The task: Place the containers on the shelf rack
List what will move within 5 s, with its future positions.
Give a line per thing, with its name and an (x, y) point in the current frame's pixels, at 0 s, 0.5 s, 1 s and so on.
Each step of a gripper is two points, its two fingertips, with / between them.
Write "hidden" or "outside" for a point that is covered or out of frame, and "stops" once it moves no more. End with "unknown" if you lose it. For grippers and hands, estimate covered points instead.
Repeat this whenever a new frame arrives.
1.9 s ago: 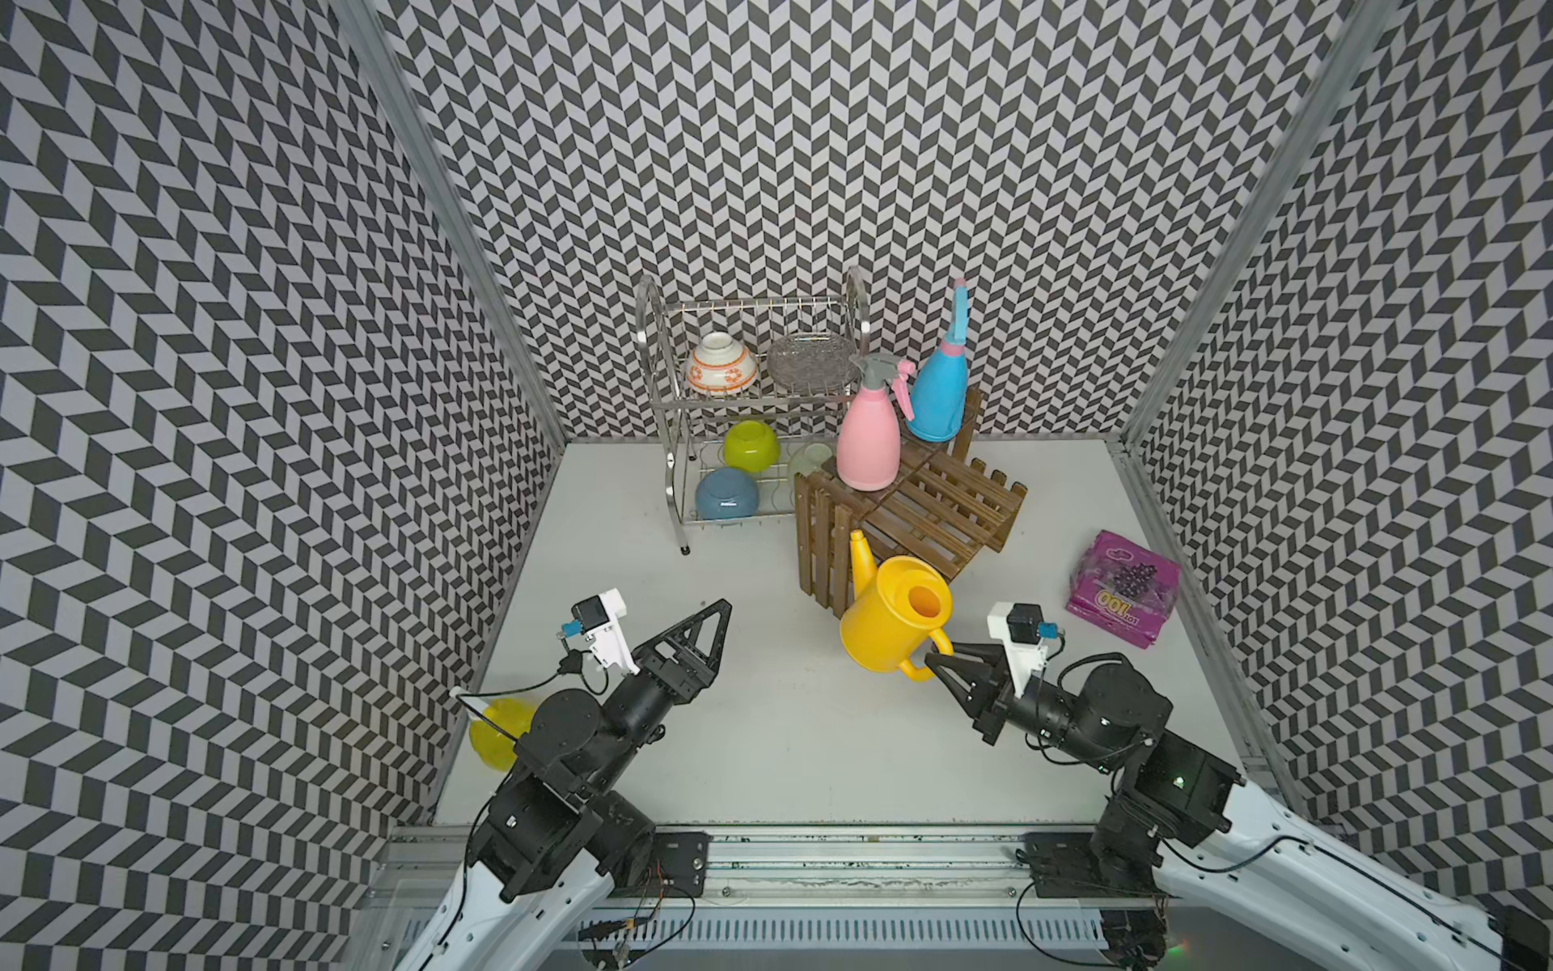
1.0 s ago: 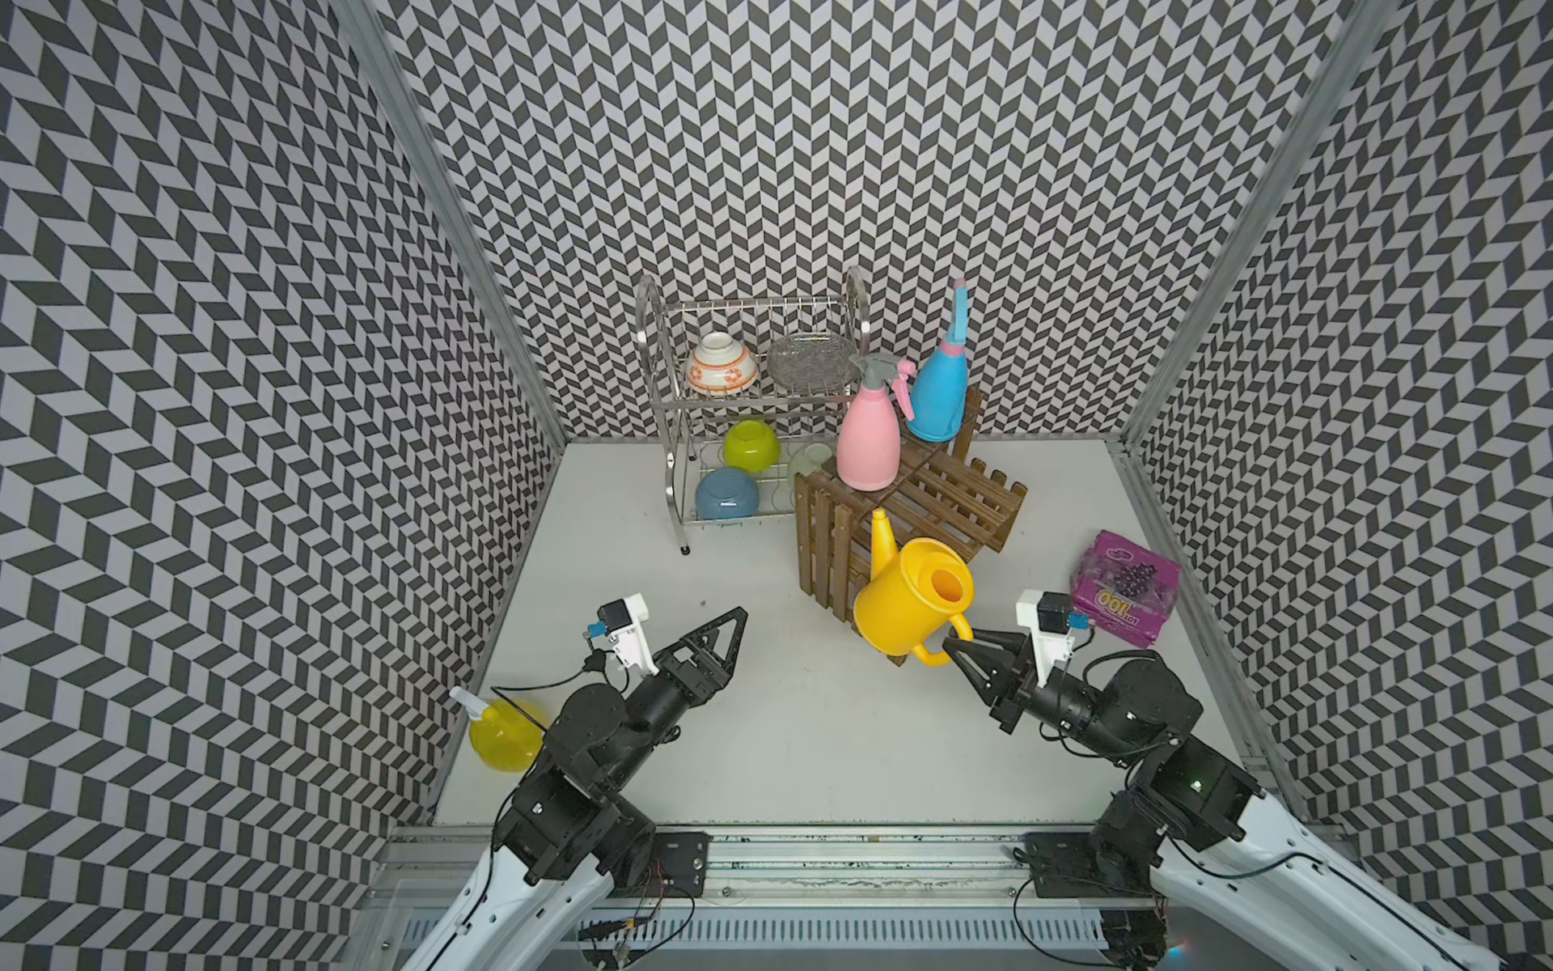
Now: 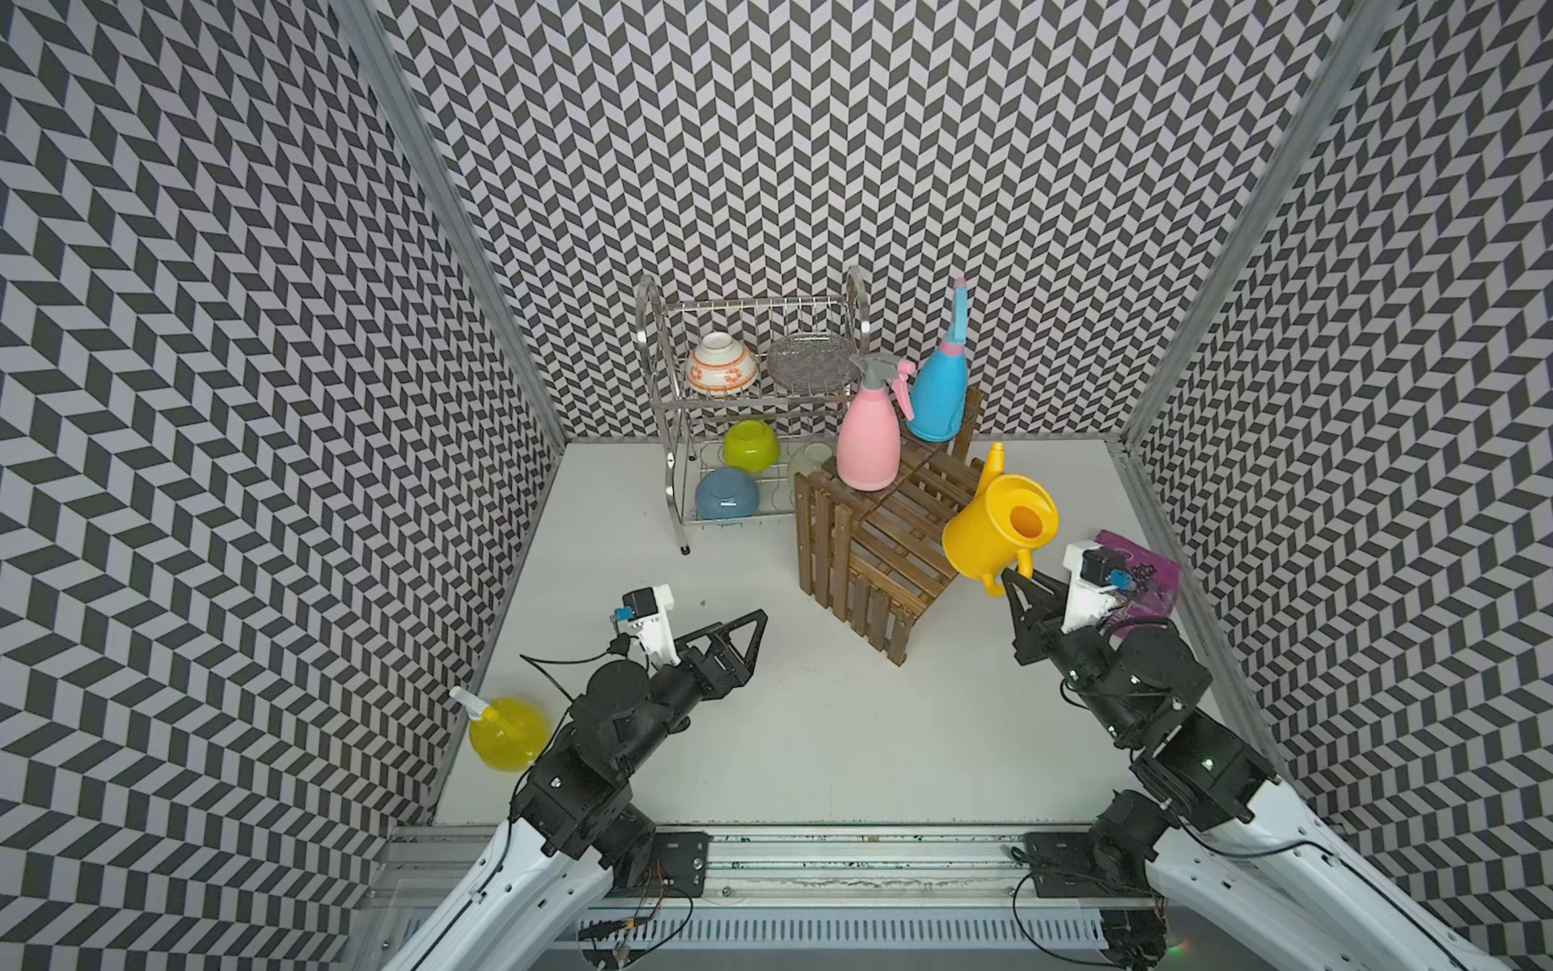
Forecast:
yellow watering can: (1000, 522) (1007, 490) (998, 480) stops
robot's left gripper: (725, 626)/(764, 616) (723, 624)/(762, 617) (723, 624)/(762, 617) (722, 622)/(761, 615) (721, 619)/(760, 613) (720, 614)/(759, 607) (701, 601)/(746, 584) (615, 634)/(678, 593) (487, 679)/(544, 612) (459, 719)/(493, 648) (480, 723)/(503, 678)
robot's right gripper: (1006, 571)/(1016, 568) (1006, 525)/(1016, 525) (994, 501)/(1005, 501) (985, 500)/(1000, 499) (969, 493)/(1001, 492) (984, 496)/(1034, 493) (1002, 582)/(1037, 555) (972, 671)/(980, 618) (957, 682)/(965, 631) (928, 686)/(939, 640) (922, 681)/(935, 638)

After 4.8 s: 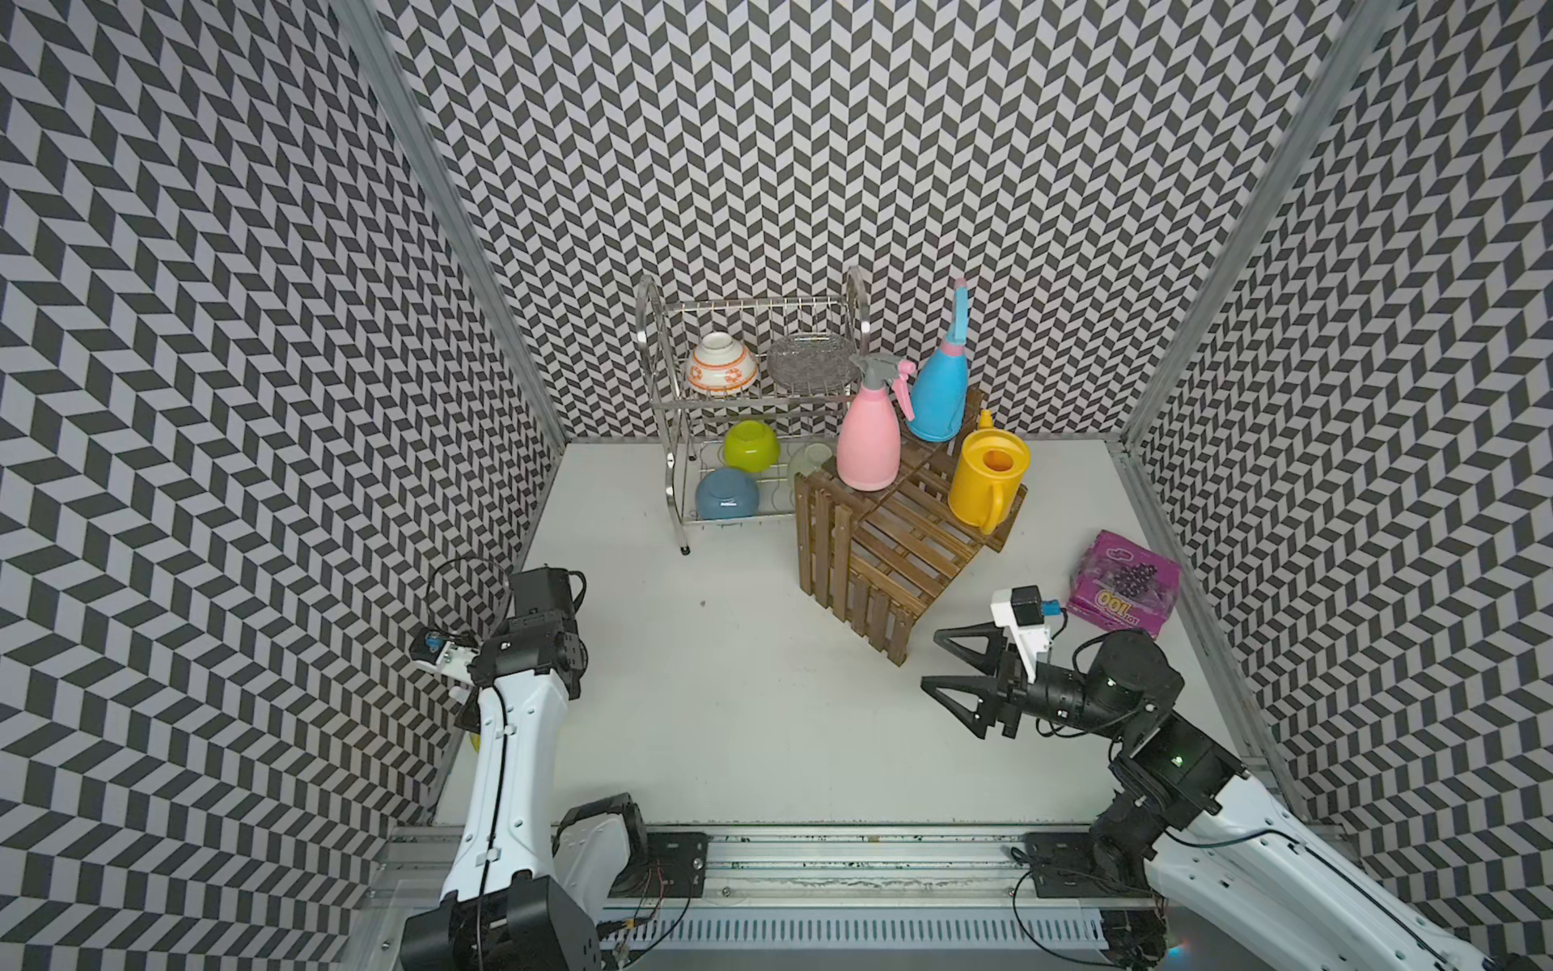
translucent yellow spray bottle: (502, 728) (536, 703) (570, 677) (684, 653) (776, 675) (807, 689) (838, 703) (855, 712) stops
robot's left gripper: (467, 724)/(496, 665) (496, 698)/(506, 680) (545, 665)/(557, 649) (644, 644)/(658, 633) (738, 651)/(751, 648) (798, 671)/(811, 678) (866, 675)/(874, 693) (866, 685)/(868, 705) (863, 692)/(865, 712) (857, 687)/(860, 719) (850, 664)/(856, 725)
robot's right gripper: (923, 683)/(935, 640) (922, 680)/(937, 638) (933, 683)/(949, 639) (938, 686)/(954, 641) (942, 683)/(959, 639) (929, 680)/(945, 642) (953, 673)/(971, 630) (947, 674)/(969, 632) (944, 676)/(965, 634) (944, 678)/(964, 636) (932, 709)/(939, 655)

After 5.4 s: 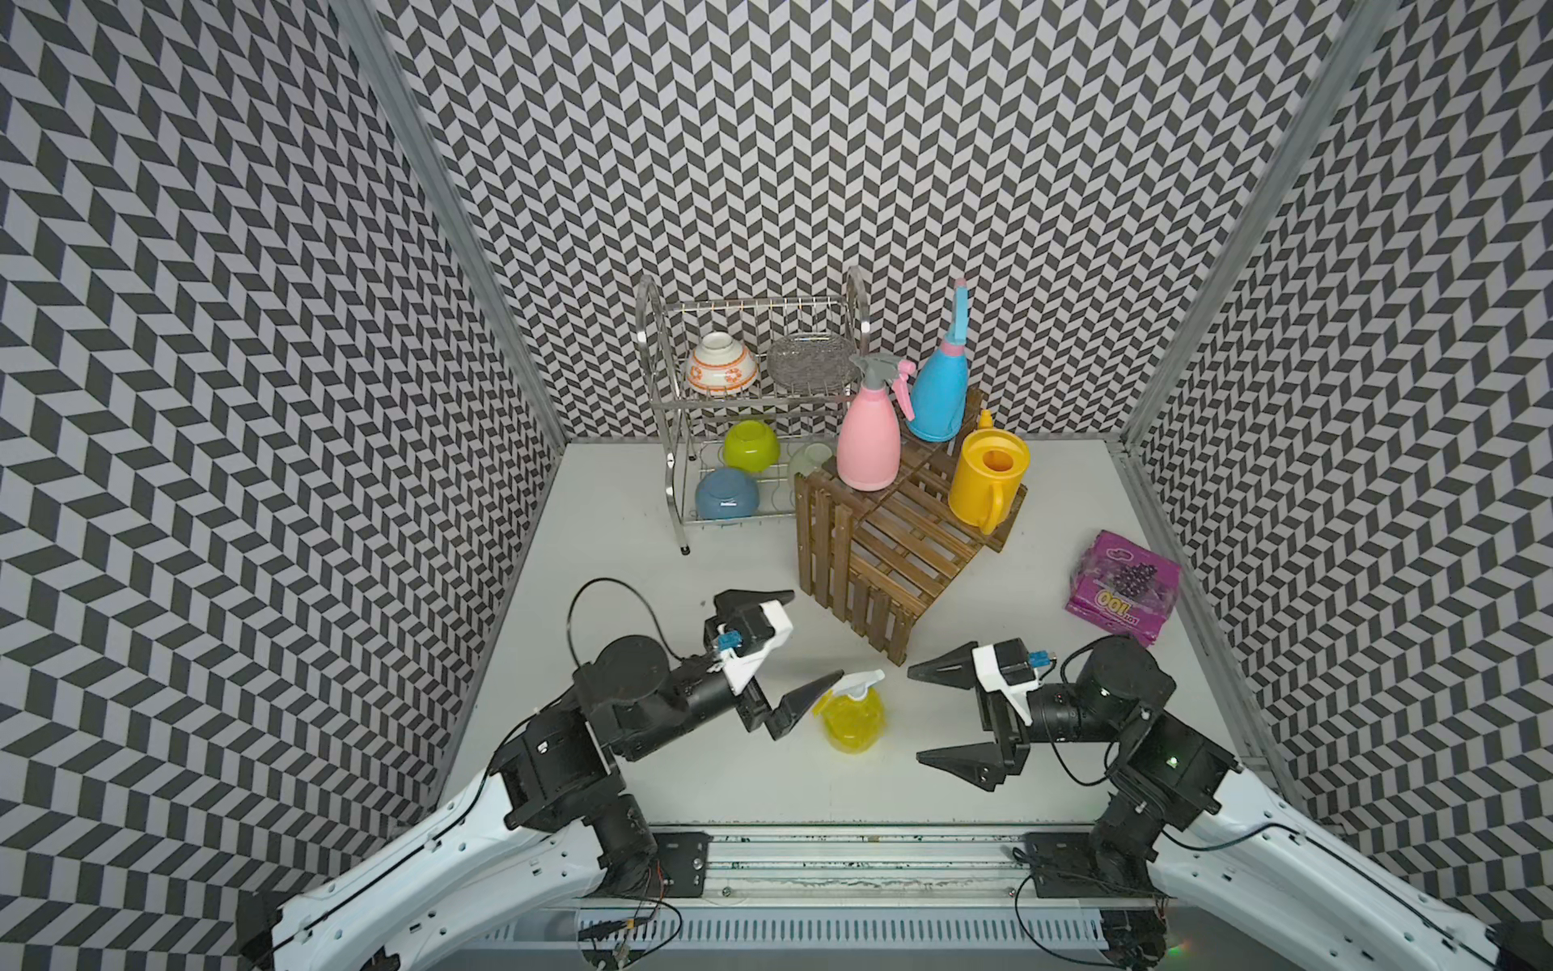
translucent yellow spray bottle: (852, 714) (852, 714) (852, 714) (853, 716) (872, 697) (913, 627) (924, 574) (922, 545) (918, 536) stops
robot's left gripper: (792, 594)/(838, 669) (680, 616)/(727, 614) (711, 631)/(764, 626) (712, 624)/(761, 616) (716, 616)/(767, 609) (708, 601)/(761, 595) (705, 593)/(758, 587) stops
robot's right gripper: (918, 756)/(909, 678) (869, 727)/(865, 663) (848, 701)/(848, 659) (848, 698)/(846, 677) (864, 694)/(864, 684) (964, 597)/(970, 590) (957, 511)/(967, 511) (941, 497)/(952, 498) (934, 499)/(946, 499) (917, 501)/(945, 501) (914, 499)/(955, 498)

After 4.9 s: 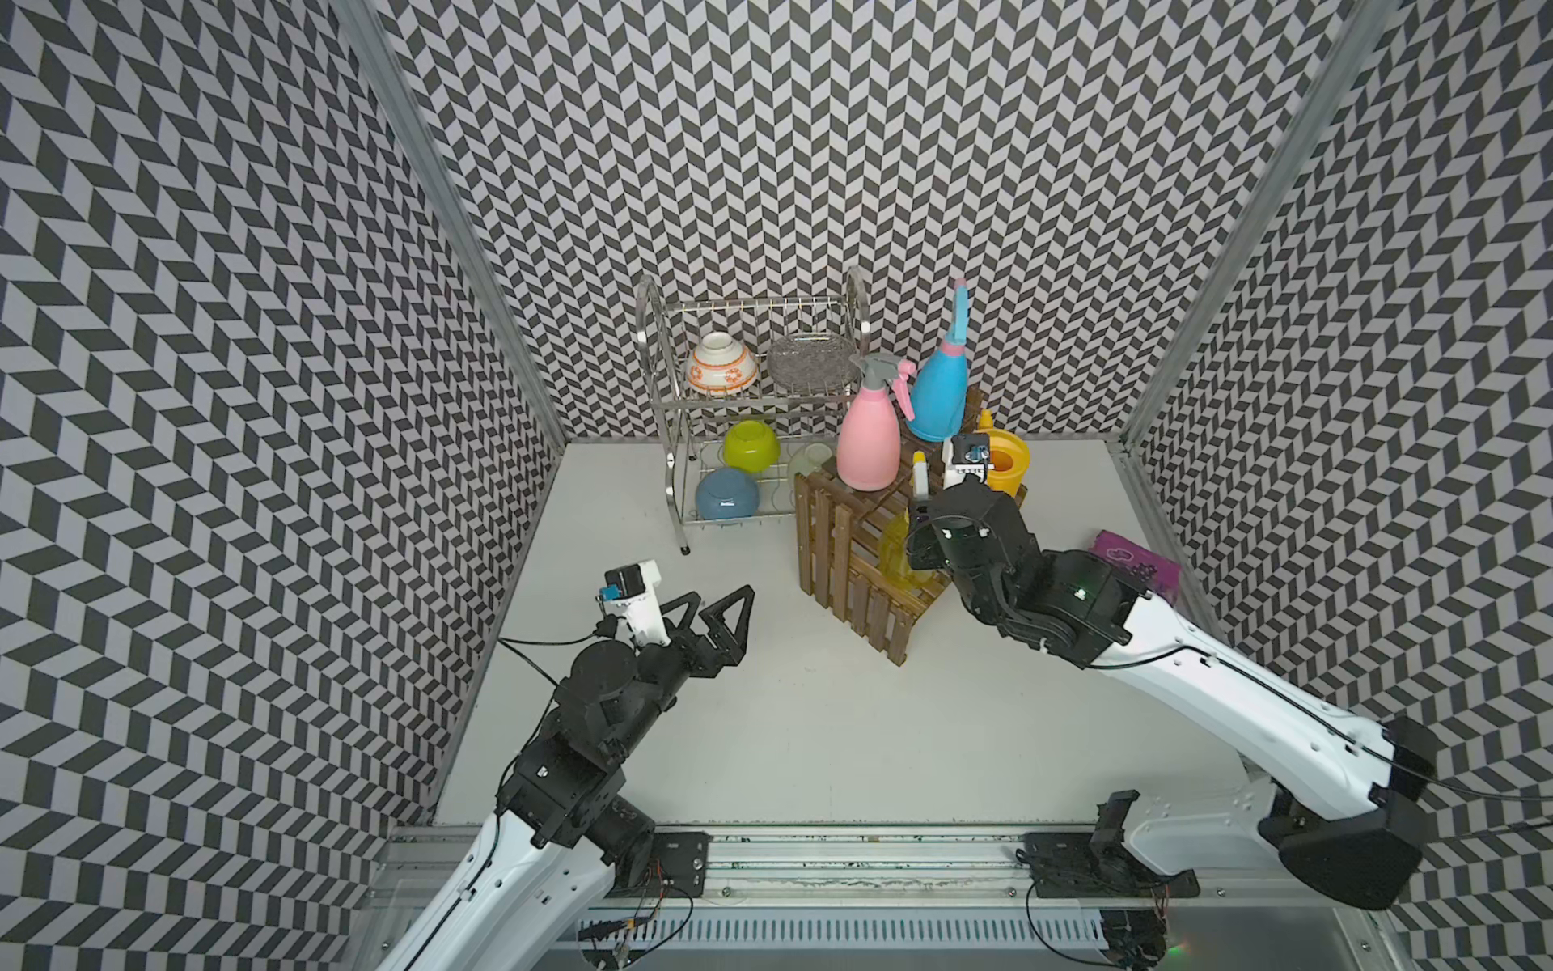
robot's left gripper: (697, 594)/(748, 589) (700, 595)/(751, 591) (718, 599)/(763, 599) (714, 608)/(764, 606) (699, 581)/(762, 591) (685, 584)/(750, 602) (674, 580)/(741, 596) (664, 576)/(735, 586) (629, 577)/(696, 576) (612, 571)/(675, 569) (628, 559)/(688, 561)
robot's right gripper: (912, 499)/(951, 498) (937, 532)/(983, 520) (986, 610)/(1040, 579) (1020, 624)/(1076, 614) (1030, 616)/(1087, 630) (1046, 595)/(1107, 620) (1055, 552)/(1117, 573) (1034, 559)/(1096, 568) stops

